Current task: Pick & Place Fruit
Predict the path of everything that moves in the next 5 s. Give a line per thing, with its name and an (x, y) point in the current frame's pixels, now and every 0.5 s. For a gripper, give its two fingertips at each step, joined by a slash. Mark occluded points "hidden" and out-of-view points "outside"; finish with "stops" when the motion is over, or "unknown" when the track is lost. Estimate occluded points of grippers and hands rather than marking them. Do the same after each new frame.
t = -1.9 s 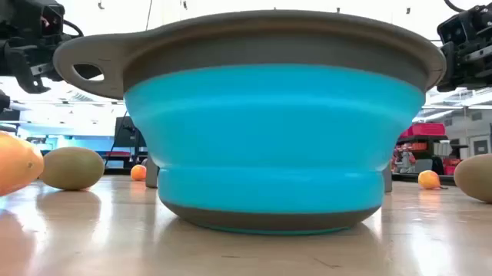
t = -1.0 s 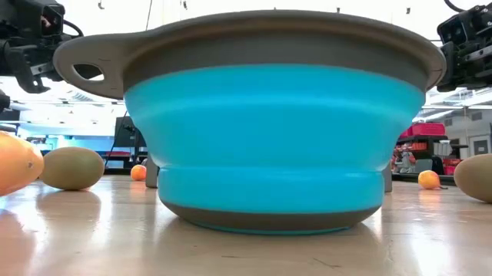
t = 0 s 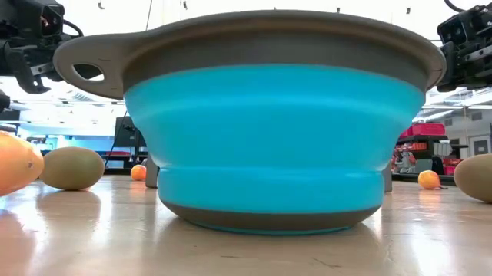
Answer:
robot's left gripper: (126, 63)/(124, 64) (126, 63)/(124, 64) (126, 63)/(124, 65) (126, 61)/(123, 63) (120, 57)/(116, 56) (124, 51)/(120, 48) (132, 61)/(131, 57) (132, 42)/(130, 38) (136, 28)/(134, 24) (141, 2)/outside outside
robot's right gripper: (389, 71)/(388, 71) (389, 71)/(388, 71) (389, 71)/(388, 71) (389, 71)/(388, 71) (388, 71)/(387, 71) (386, 67)/(385, 68) (383, 63)/(383, 63) (384, 45)/(384, 46) (383, 33)/(383, 34) (383, 6)/(382, 8) outside

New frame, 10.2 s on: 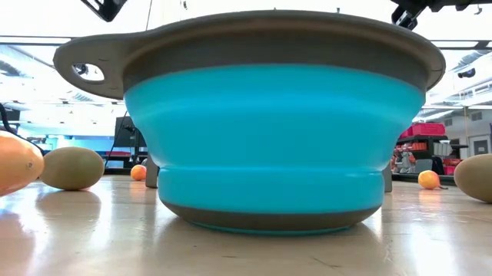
robot's left gripper: outside outside (133, 44)/(130, 9) (139, 67)/(150, 15) (131, 92)/(147, 40) (133, 117)/(155, 65) (148, 122)/(171, 76) (143, 139)/(169, 98) (150, 147)/(177, 106) (150, 142)/(171, 111) (153, 137)/(166, 117)

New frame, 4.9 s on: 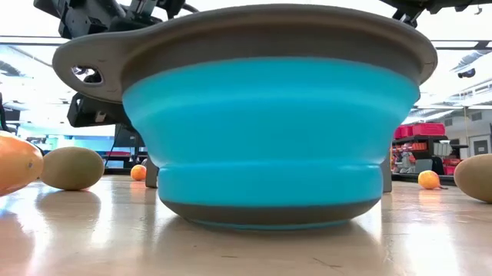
blue and gray collapsible colander: (263, 113) (255, 109) (237, 90) (237, 83) (238, 76) (238, 69) (240, 39) (234, 13) (229, 3) (223, 0) (215, 0)
robot's left gripper: (153, 138)/(167, 116) (154, 131)/(162, 118) (156, 126)/(160, 120) (161, 119)/(164, 113) (161, 118)/(164, 113) (154, 108)/(157, 103) (165, 82)/(167, 76) (163, 27)/(164, 21) (163, 19)/(165, 14) (167, 3)/outside outside

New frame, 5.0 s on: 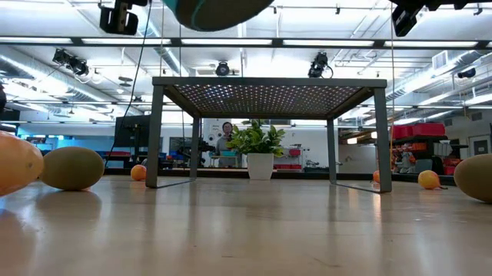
blue and gray collapsible colander: (215, 0) (218, 0) (222, 0) (227, 0) (234, 5) (244, 16) (254, 25) (256, 39) (257, 51) (256, 56) (253, 58)
robot's left gripper: outside (177, 4)/(179, 1) (181, 7)/(182, 4) (185, 7)/(186, 4) (195, 9)/(196, 6) (201, 27)/(203, 24) (212, 38)/(214, 35) (214, 47)/(216, 44) (214, 60)/(215, 57) stops

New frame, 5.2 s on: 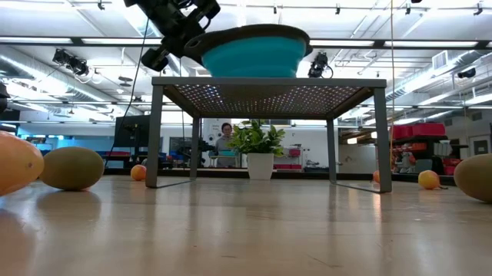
blue and gray collapsible colander: (251, 58) (260, 60) (266, 61) stops
robot's left gripper: (205, 66)/(207, 64) (214, 61)/(220, 54) (213, 62)/(224, 47) (208, 47)/(217, 33) (210, 36)/(215, 29) (221, 18)/(221, 17) (227, 3)/(227, 2) outside outside outside outside
robot's right gripper: outside outside outside outside outside outside outside outside (375, 1)/(374, 2) (373, 4)/(372, 5) (366, 6)/(366, 7)

